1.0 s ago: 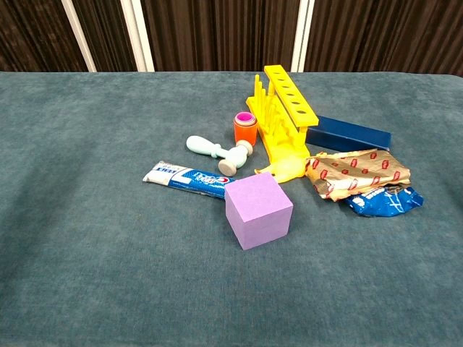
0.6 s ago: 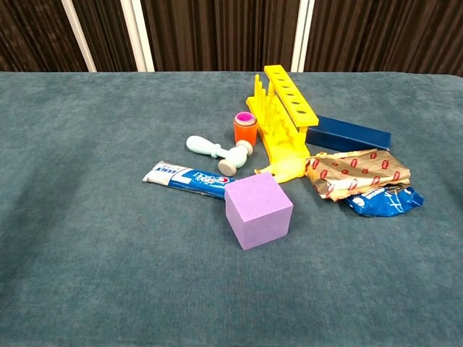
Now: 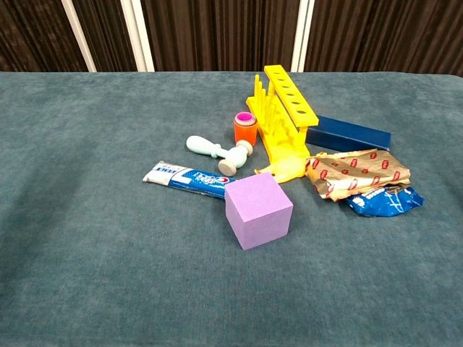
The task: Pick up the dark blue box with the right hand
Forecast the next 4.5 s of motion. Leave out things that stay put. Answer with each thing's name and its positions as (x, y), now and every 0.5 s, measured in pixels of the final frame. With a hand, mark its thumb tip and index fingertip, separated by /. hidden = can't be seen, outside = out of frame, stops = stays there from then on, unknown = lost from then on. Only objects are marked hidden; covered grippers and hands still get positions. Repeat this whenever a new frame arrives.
dark blue box: (349, 135) (349, 135) (349, 135) (349, 135) (349, 135) (348, 136) (347, 137) (349, 128) (376, 68) hidden
right robot hand: outside outside (462, 119)/(436, 71) (389, 135)/(383, 81) (372, 140)/(373, 99) (360, 153)/(365, 116) (360, 155)/(364, 124) (359, 140)/(367, 118) (391, 87)/(404, 60) outside

